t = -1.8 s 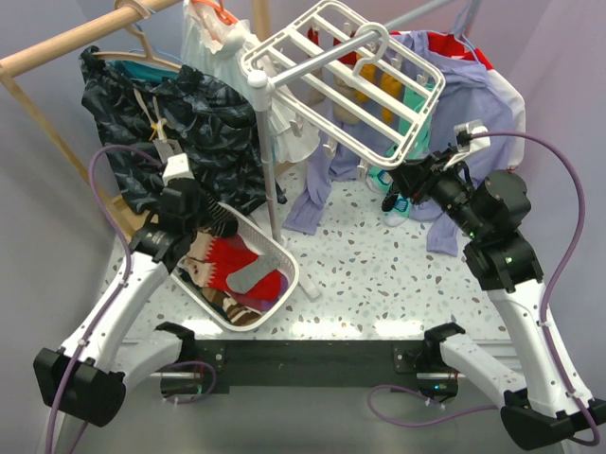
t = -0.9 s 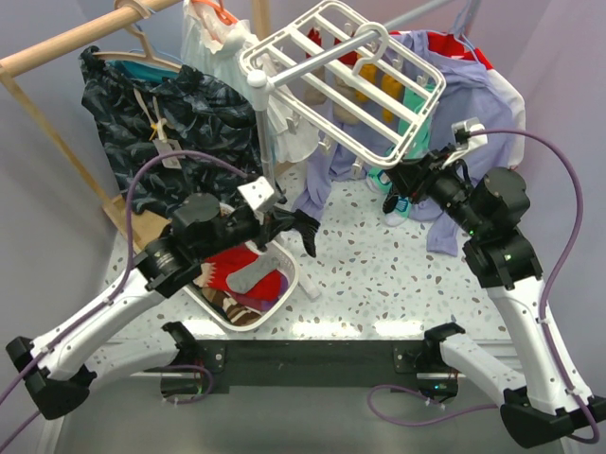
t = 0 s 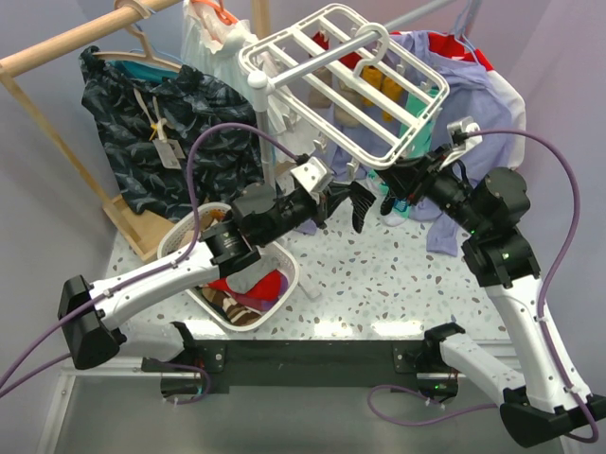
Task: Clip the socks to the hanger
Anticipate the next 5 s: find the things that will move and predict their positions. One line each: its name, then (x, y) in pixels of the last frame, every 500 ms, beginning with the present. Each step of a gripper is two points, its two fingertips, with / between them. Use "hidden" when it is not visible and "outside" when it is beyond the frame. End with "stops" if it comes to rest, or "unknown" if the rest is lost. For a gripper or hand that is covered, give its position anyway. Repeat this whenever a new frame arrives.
black striped sock: (360, 203) (364, 198) (365, 195) (374, 202) (381, 199) (389, 191) (393, 191) (392, 193) (394, 193) (389, 197) (385, 200)
robot's left gripper: (350, 188)/(351, 189) (353, 183)/(354, 183) (358, 176)/(358, 176) (360, 175)/(361, 175) (350, 175)/(363, 187) (332, 166)/(352, 187) (358, 172)/(378, 192) (344, 159)/(364, 169) (353, 160)/(360, 164) (359, 167)/(366, 171) (370, 179)/(376, 183)
robot's right gripper: (378, 165)/(383, 163) (376, 167)/(380, 164) (374, 169)/(379, 166) (370, 172)/(381, 164) (375, 171)/(394, 162) (386, 166)/(407, 161) (388, 166)/(409, 161) (389, 166)/(410, 162) (389, 168)/(411, 163) (397, 181)/(421, 170) (372, 193)/(388, 179)

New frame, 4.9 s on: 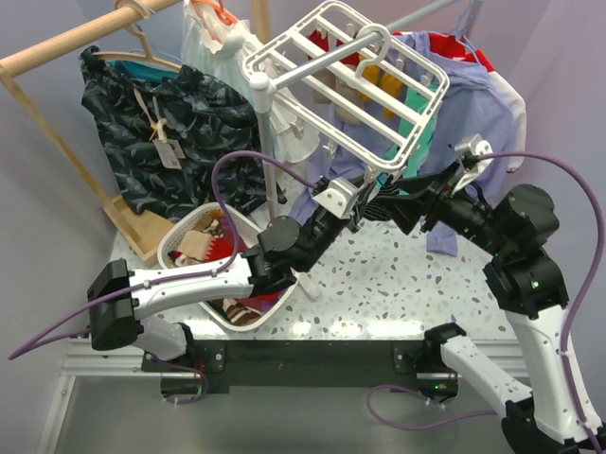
black striped sock: (383, 201) (389, 200) (393, 199) (395, 198) (398, 193) (402, 189) (404, 185) stops
white clip hanger: (346, 85) (347, 84) (349, 82) (353, 81) (362, 80) (365, 82) (363, 81) stops
white ruffled garment on orange hanger: (248, 83) (248, 83) (248, 83) (248, 81) (248, 79) (248, 75) stops
robot's left gripper: (369, 176)/(375, 180) (371, 183)/(377, 188) (379, 182)/(384, 186) (379, 184)/(385, 188) (378, 186)/(383, 189) (373, 201)/(384, 210) (342, 189)/(373, 205) (259, 225)/(291, 225) (192, 252)/(222, 241) (182, 269)/(204, 259) (189, 276)/(196, 272)
robot's right gripper: (378, 196)/(395, 180) (373, 180)/(389, 170) (374, 175)/(391, 166) (374, 173)/(390, 166) (375, 169)/(384, 165) (384, 161)/(389, 159) (383, 164)/(388, 162) stops

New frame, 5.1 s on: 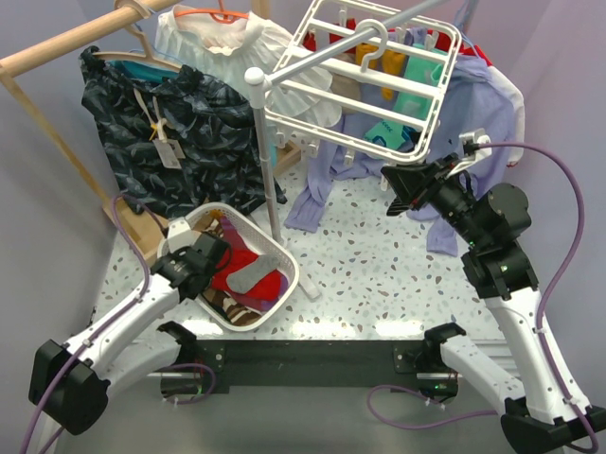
red sock with beige cuff: (233, 276) (208, 244) (205, 218) (281, 237) (333, 249) (364, 231) (369, 217) (363, 214) (363, 218) (366, 214) (370, 214)
grey sock: (252, 273) (244, 264) (237, 257) (237, 257) hidden hidden (237, 257) stops
robot's left gripper: (191, 272)/(191, 272) (176, 215)/(176, 215) (202, 199)/(202, 199) (278, 220)/(278, 220) (336, 227)/(336, 227) (366, 204)/(366, 204) (364, 193)/(364, 193) (361, 185)/(361, 185) stops
robot's right gripper: (383, 167)/(388, 165) (384, 167)/(389, 165) (384, 167)/(389, 165) (383, 167)/(388, 165) (381, 165)/(386, 163) (376, 165)/(380, 162) (372, 166)/(377, 163) stops

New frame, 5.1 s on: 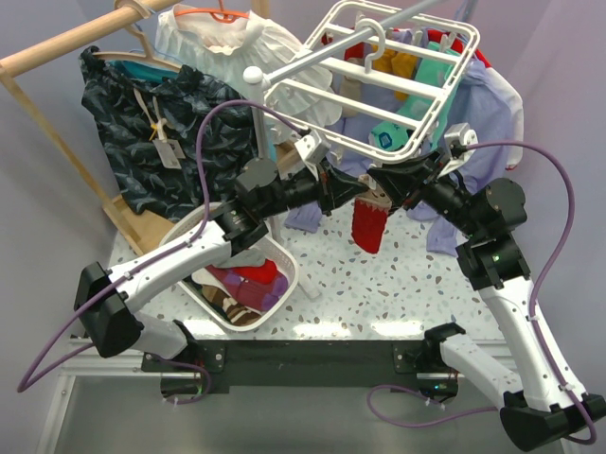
red sock with beige cuff: (371, 215) (364, 214) (352, 203) (353, 199) (357, 196) (361, 194) (370, 205) stops
white clip hanger: (370, 79) (370, 80) (364, 84) (346, 88) stops
robot's left gripper: (366, 185)/(366, 185) (366, 182)/(366, 182) (365, 175)/(367, 178) (332, 163)/(350, 186) (335, 161)/(359, 182) (321, 141)/(345, 155) (331, 144)/(353, 157) (337, 148)/(352, 156) (335, 147)/(348, 153) (326, 143)/(356, 156) (331, 143)/(351, 151)
robot's right gripper: (370, 169)/(374, 164) (369, 170)/(374, 166) (364, 181)/(377, 167) (371, 178)/(388, 167) (378, 174)/(396, 166) (378, 175)/(397, 168) (381, 176)/(400, 168) stops

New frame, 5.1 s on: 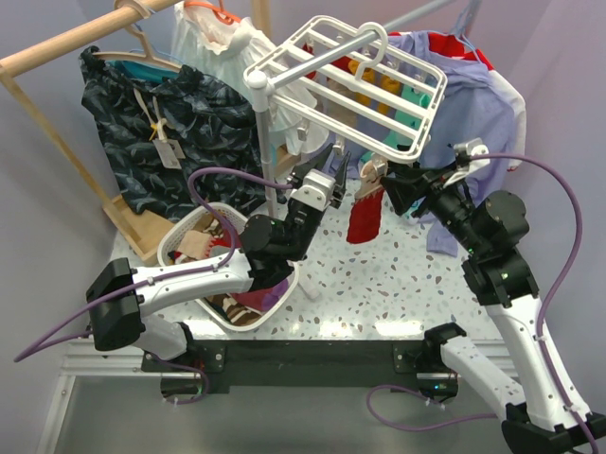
black striped sock: (403, 183) (403, 183) (400, 191) (405, 187) (407, 185) (409, 181) (408, 177) (402, 170) (399, 163) (406, 160) (407, 159)
red sock with beige cuff: (366, 202) (365, 203) (370, 211) (378, 212) (379, 214) (381, 212) (384, 213) (389, 208) (392, 202) (395, 206) (398, 202)
white clip hanger: (346, 89) (346, 89) (353, 81) (357, 78) (358, 78) (358, 77) (355, 76) (345, 76) (341, 82) stops
robot's left gripper: (334, 144)/(349, 151) (339, 145)/(348, 149) (353, 165)/(361, 169) (360, 177)/(366, 182) (357, 179)/(363, 185) (360, 180)/(367, 185) (362, 181)/(368, 186) (369, 181)/(374, 187) (371, 185)/(377, 190) (354, 199)/(380, 224) (285, 238)/(318, 245)
robot's right gripper: (383, 177)/(403, 168) (385, 179)/(405, 170) (388, 190)/(406, 178) (356, 194)/(365, 182) (360, 180)/(373, 170) (361, 172)/(373, 168) (367, 173)/(379, 174) (364, 165)/(373, 167) (367, 165)/(372, 165) (372, 162)/(377, 162) (374, 161)/(380, 161)

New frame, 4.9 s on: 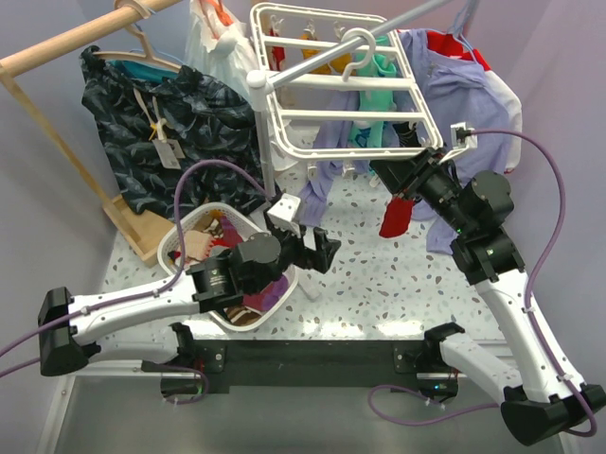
red sock with beige cuff: (229, 257) (229, 257) (229, 257) (229, 257) (226, 254) (222, 245) (207, 223) (223, 219) (287, 233) (324, 241) (343, 224)
grey sock: (237, 257) (237, 257) (237, 257) (237, 257) (231, 253) (227, 248) (216, 260) stops
robot's left gripper: (305, 227)/(338, 241) (215, 256)/(248, 246) (185, 245)/(206, 236) (193, 251)/(205, 245) (192, 238)/(192, 238) (194, 225)/(194, 225) (177, 200)/(177, 200) (209, 202)/(209, 202) (272, 214)/(272, 214) (328, 224)/(328, 224) (343, 211)/(343, 211)

